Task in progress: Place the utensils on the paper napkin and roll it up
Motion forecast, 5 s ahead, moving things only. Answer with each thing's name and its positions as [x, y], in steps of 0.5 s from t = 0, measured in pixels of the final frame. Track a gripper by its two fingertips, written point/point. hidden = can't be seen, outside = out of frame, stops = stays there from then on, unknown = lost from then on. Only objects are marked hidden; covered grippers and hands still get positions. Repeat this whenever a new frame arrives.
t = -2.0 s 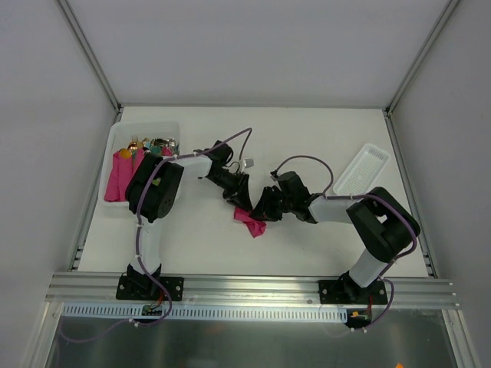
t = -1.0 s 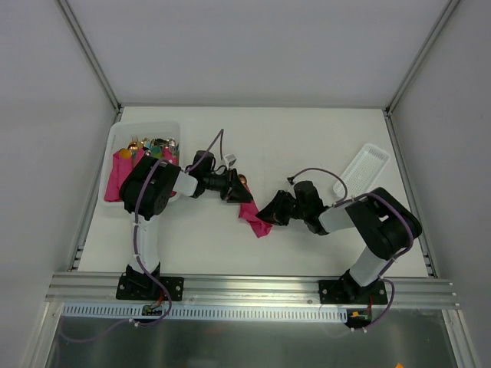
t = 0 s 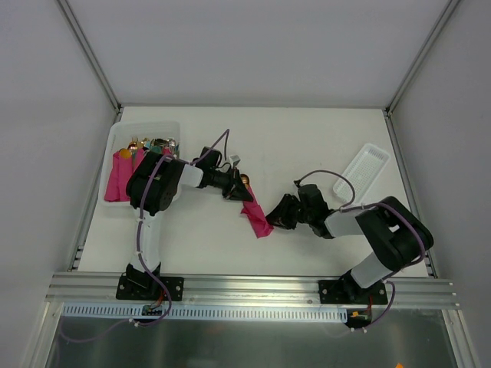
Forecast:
robot's left gripper: [252, 199]/[252, 199] [252, 200]/[252, 199] [252, 200]/[252, 199] [252, 200]/[252, 199] [252, 200]/[252, 200] [252, 200]/[252, 200] [252, 200]/[252, 200] [254, 197]/[255, 196] [257, 205]/[258, 205] [254, 212]/[254, 211] [253, 212]/[253, 212]
robot's right gripper: [264, 219]/[266, 221] [265, 223]/[268, 224] [264, 218]/[269, 221] [260, 221]/[266, 223] [258, 218]/[262, 218] [255, 224]/[255, 224] [252, 229]/[252, 229] [250, 231]/[250, 231] [250, 231]/[250, 231] [246, 231]/[251, 231] [252, 220]/[253, 220]

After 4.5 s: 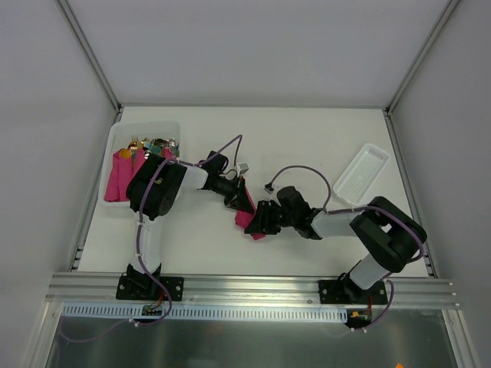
robot's left gripper: [254, 212]/[254, 211] [253, 212]/[253, 212] [253, 212]/[253, 211] [250, 205]/[251, 205] [240, 222]/[241, 221] [232, 214]/[235, 214] [249, 201]/[251, 201] [241, 215]/[243, 214] [238, 217]/[241, 216] [238, 215]/[239, 215] [237, 214]/[238, 214]
robot's right gripper: [246, 231]/[251, 231] [252, 220]/[253, 220] [252, 229]/[253, 229] [250, 231]/[251, 231] [250, 231]/[251, 231] [249, 230]/[250, 230] [248, 230]/[249, 231] [249, 230]/[250, 230] [248, 230]/[250, 230] [253, 218]/[261, 220] [255, 212]/[266, 213]

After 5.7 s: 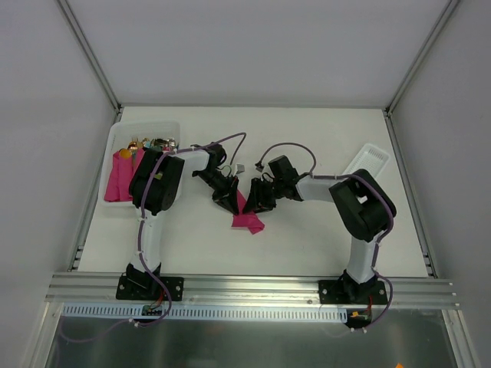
pink paper napkin: [245, 212] [245, 213] [251, 210] [256, 205] [258, 205] [258, 205] [257, 204] [257, 205] [257, 204] stops
robot's left gripper: [237, 214]/[238, 213] [237, 213]/[239, 212] [237, 203]/[241, 203] [244, 194]/[249, 196] [251, 204]/[257, 205] [249, 208]/[257, 208] [252, 208]/[260, 205] [247, 210]/[256, 207] [248, 211]/[256, 207] [250, 211]/[259, 206] [252, 210]/[258, 206]
robot's right gripper: [244, 212]/[249, 213] [247, 213]/[247, 213] [254, 212]/[254, 212] [260, 204]/[260, 204] [260, 206]/[260, 206] [261, 207]/[261, 207] [258, 205]/[258, 205] [259, 206]/[259, 206] [258, 205]/[258, 205] stops

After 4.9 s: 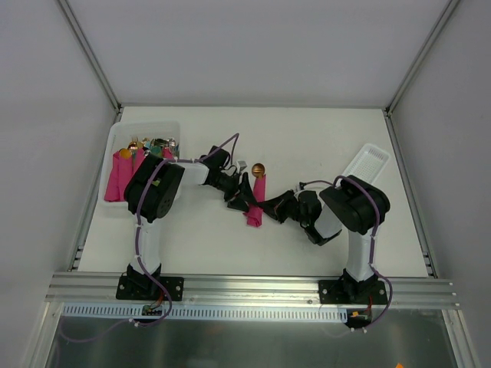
pink paper napkin: [256, 201] [255, 199] [253, 198] [252, 198] [254, 202] [251, 201] [250, 200] [250, 199] [249, 199] [244, 195] [243, 185]
copper spoon: [257, 192] [254, 191] [251, 190] [249, 191] [252, 193] [249, 192] [248, 192] [248, 191] [249, 190] [245, 185] [245, 173]
robot's left gripper: [252, 211]/[259, 205] [254, 208]/[256, 205] [253, 206]/[255, 203] [252, 208]/[254, 206] [247, 209]/[254, 203] [247, 214]/[254, 208] [251, 211]/[255, 207] [252, 210]/[254, 207] [248, 210]/[250, 209] [241, 208]/[243, 208] [241, 193]/[242, 195]
robot's right gripper: [257, 203]/[257, 203] [258, 201]/[258, 201] [256, 198]/[256, 199] [254, 199]/[254, 199] [257, 203]/[257, 203] [253, 202]/[253, 202] [252, 201]/[252, 201] [252, 199]/[252, 201] [250, 193]/[251, 203] [252, 196]/[255, 207] [252, 181]/[261, 182]

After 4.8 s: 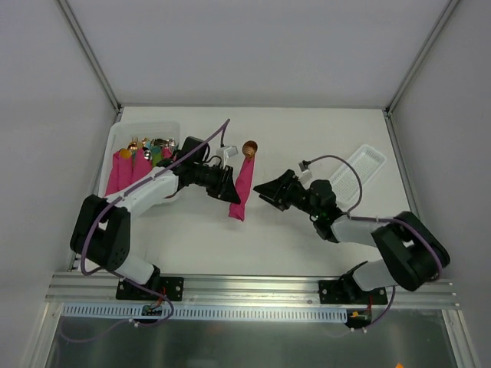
pink paper napkin: [242, 188] [245, 181] [245, 181] [246, 181] [247, 181] [248, 180] [248, 179] [249, 182] [248, 183] [248, 180] [221, 167]
copper spoon: [243, 177] [247, 166] [248, 166] [248, 166] [249, 166] [250, 165] [250, 164] [251, 167] [250, 169] [251, 166] [220, 153]
robot's left gripper: [239, 200]/[241, 201] [242, 193]/[243, 195] [242, 195]/[242, 196] [242, 193]/[242, 194] [244, 193]/[244, 195] [246, 193]/[246, 194] [246, 193]/[246, 194] [245, 191]/[246, 195] [246, 191]/[247, 193] [248, 196]/[248, 197] [223, 181]/[224, 181]
robot's right gripper: [254, 187]/[260, 194] [251, 192]/[263, 187] [244, 193]/[254, 189] [252, 191]/[259, 186] [242, 189]/[249, 188] [242, 186]/[246, 185] [243, 185]/[243, 185] [244, 187]/[245, 187] [244, 188]/[244, 188] [244, 185]/[244, 185] [240, 180]/[248, 177]

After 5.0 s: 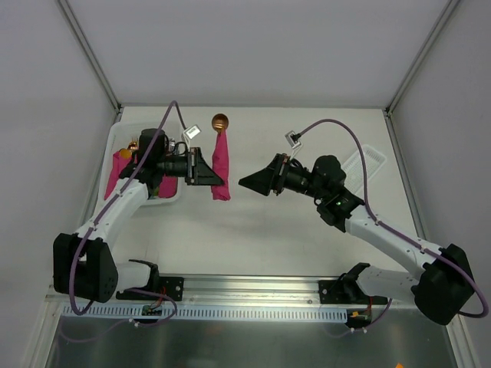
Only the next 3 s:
pink paper napkin: [221, 167] [197, 168] [173, 169] [156, 170] stops
copper spoon: [220, 153] [197, 156] [173, 158] [156, 161] stops
robot's left gripper: [223, 181]/[224, 181] [169, 170]/[171, 170] [158, 181]/[161, 180] [156, 186]/[158, 185] [155, 187]/[157, 186] [150, 184]/[156, 183] [142, 169]/[151, 168]
robot's right gripper: [240, 180]/[248, 177] [249, 188]/[261, 187] [250, 191]/[262, 190] [249, 194]/[261, 193] stops

